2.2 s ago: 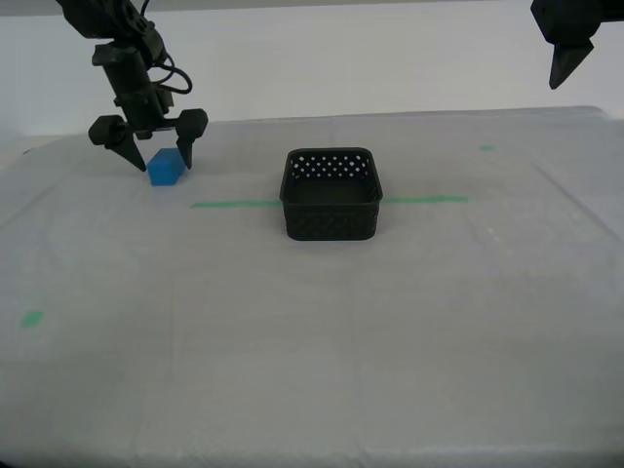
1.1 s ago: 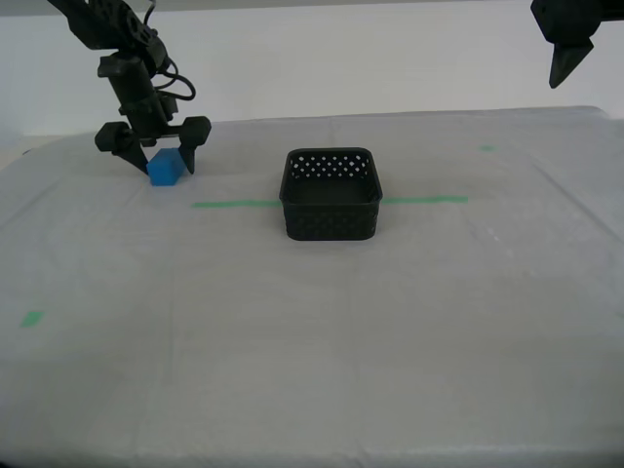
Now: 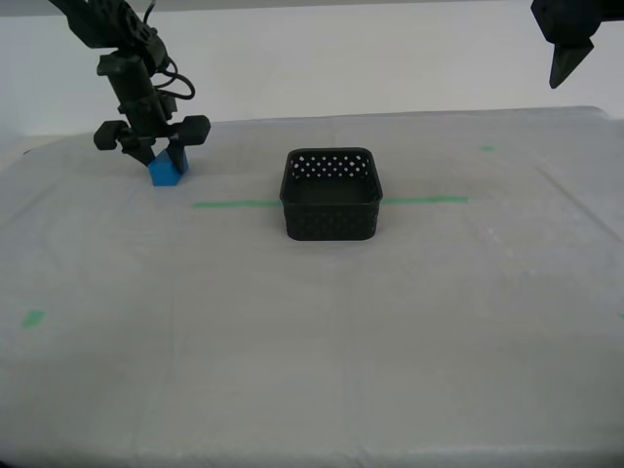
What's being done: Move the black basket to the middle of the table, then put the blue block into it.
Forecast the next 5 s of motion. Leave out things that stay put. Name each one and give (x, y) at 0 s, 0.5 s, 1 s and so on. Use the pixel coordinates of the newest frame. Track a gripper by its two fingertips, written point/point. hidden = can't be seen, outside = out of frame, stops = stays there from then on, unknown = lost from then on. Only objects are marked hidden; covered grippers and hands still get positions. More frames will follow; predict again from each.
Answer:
blue block: (168, 168) (179, 141) (202, 120) (247, 110) (275, 121) (299, 140) (322, 159) (328, 177) (327, 190) stops
left gripper: (158, 173)/(182, 173) (168, 145)/(193, 147) (190, 124)/(216, 127) (235, 114)/(260, 119) (262, 126)/(289, 130) (285, 145)/(314, 146) (307, 164)/(338, 163) (307, 169)/(351, 167) (302, 170)/(357, 167) (299, 138)/(359, 137) (269, 86)/(334, 87)

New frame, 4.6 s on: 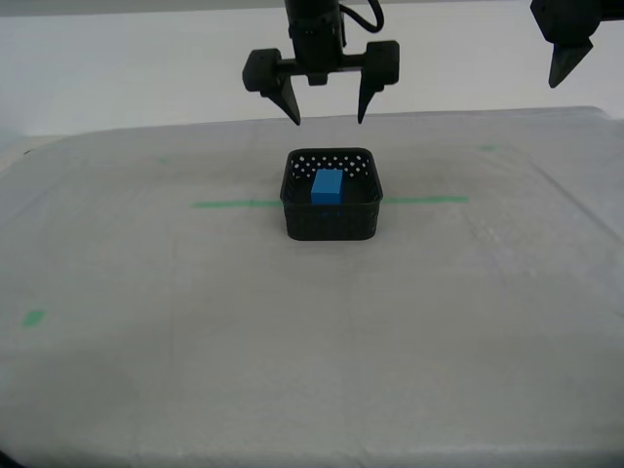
left gripper: (298, 125)/(360, 124) (255, 72)/(321, 73) (137, 112)/(206, 107) (123, 117)/(189, 113) stops

